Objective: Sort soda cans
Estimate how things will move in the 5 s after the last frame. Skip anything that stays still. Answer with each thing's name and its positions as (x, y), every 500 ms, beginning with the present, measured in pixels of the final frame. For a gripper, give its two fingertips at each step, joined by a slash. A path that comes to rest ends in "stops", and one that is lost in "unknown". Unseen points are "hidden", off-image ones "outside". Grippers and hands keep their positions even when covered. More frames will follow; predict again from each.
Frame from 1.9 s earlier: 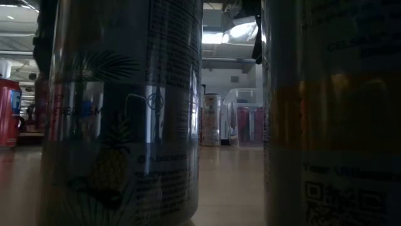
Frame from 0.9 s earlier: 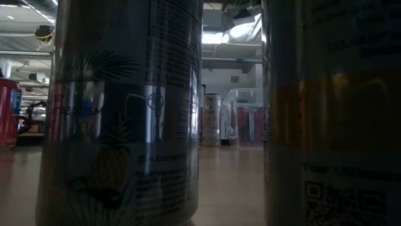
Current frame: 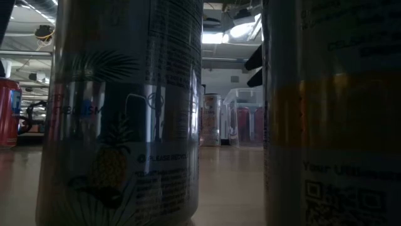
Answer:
red soda can: hidden (211, 109) (216, 112) (220, 114) (222, 116) (221, 116) (219, 117) stops
left gripper: (175, 78)/(160, 78) (199, 80)/(187, 84) (208, 85)/(194, 87) (218, 90)/(200, 89) (225, 92)/(204, 90) (226, 92)/(205, 89) (227, 91)/(202, 88) (210, 79)/(179, 78) (182, 66)/(154, 66) outside outside
right gripper: (244, 66)/(247, 84) (237, 99)/(236, 108) (237, 110)/(234, 114) (237, 121)/(232, 121) (239, 126)/(233, 124) (240, 123)/(238, 123) (238, 118)/(240, 123) (236, 91)/(239, 103) (232, 53)/(236, 71) (223, 52)/(231, 68) (216, 62)/(227, 75)

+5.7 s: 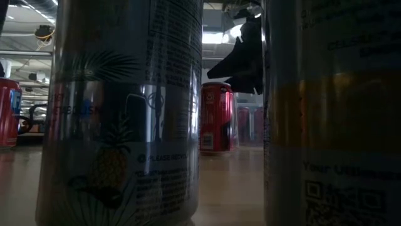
red soda can: (216, 118) (217, 119) (218, 119) (218, 119) (218, 119) (217, 119) (216, 119) (215, 118) (219, 106) (240, 52) (253, 69)
right gripper: (207, 75)/(221, 84) (206, 79)/(222, 87) (205, 83)/(222, 90) (205, 85)/(222, 92) (204, 85)/(222, 92) (200, 87)/(220, 93) (200, 89)/(220, 94) (200, 91)/(221, 94) (205, 81)/(225, 84) (229, 27)/(248, 31) (241, 48)/(259, 48)

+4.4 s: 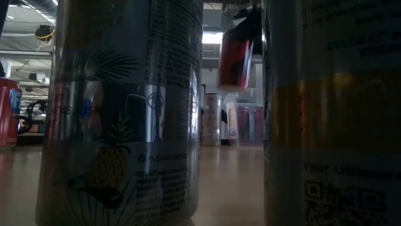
red soda can: (236, 62) (251, 62) (252, 94) (251, 109) (252, 114) (253, 119) (253, 123) stops
right gripper: (224, 36)/(242, 40) (239, 40)/(258, 42) (242, 74)/(258, 75) (242, 91)/(256, 92) (242, 98)/(256, 99) (242, 105)/(255, 105) (236, 68)/(245, 77) (234, 54)/(239, 67) (235, 54)/(237, 70) (236, 54)/(235, 73) (239, 59)/(236, 75)

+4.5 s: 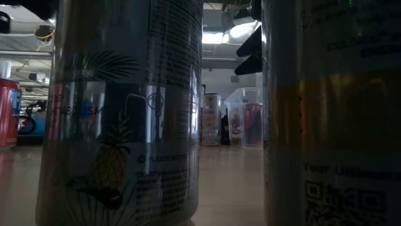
right gripper: (236, 54)/(235, 73) (239, 59)/(236, 75) (242, 63)/(237, 78) (242, 68)/(238, 80) (256, 57)/(257, 67) (260, 45)/(265, 54) (249, 38)/(258, 46) (212, 53)/(225, 62) (203, 80)/(217, 85) (203, 95)/(219, 97) (205, 98)/(222, 98)

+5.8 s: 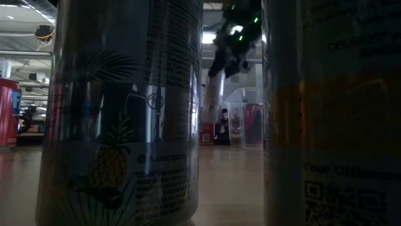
slim white drink can: (213, 96) (259, 46) hidden hidden hidden hidden hidden hidden hidden hidden hidden
right gripper: (209, 76)/(226, 77) (255, 23)/(269, 26) outside outside outside outside outside outside (243, 56)/(253, 64) (238, 63)/(247, 70) (229, 65)/(238, 72)

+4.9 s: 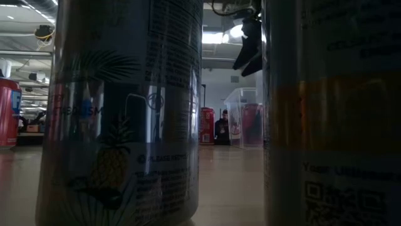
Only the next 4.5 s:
right gripper: (233, 68)/(242, 75) (210, 53)/(220, 61) (196, 64)/(206, 70) (196, 75)/(207, 80) (200, 87)/(210, 92) (201, 95)/(212, 98) (206, 83)/(216, 86) (229, 47)/(230, 57) outside outside

